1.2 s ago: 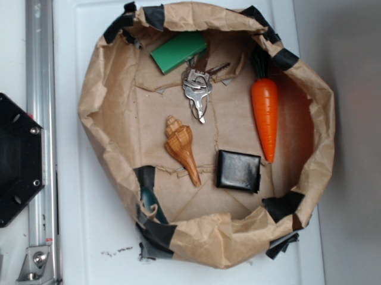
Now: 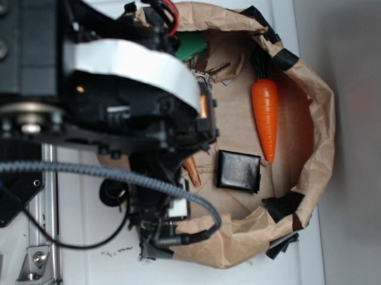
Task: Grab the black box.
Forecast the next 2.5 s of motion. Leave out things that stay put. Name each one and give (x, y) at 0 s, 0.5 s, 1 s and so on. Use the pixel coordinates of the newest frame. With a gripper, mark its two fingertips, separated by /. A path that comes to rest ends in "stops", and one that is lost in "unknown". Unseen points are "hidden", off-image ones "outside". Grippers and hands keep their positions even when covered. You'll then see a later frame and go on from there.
robot gripper: (170, 65)/(164, 142) (190, 77)/(183, 144) (219, 101)/(210, 154) (235, 131)/(229, 177) (237, 142)/(234, 182) (233, 123)/(229, 163)

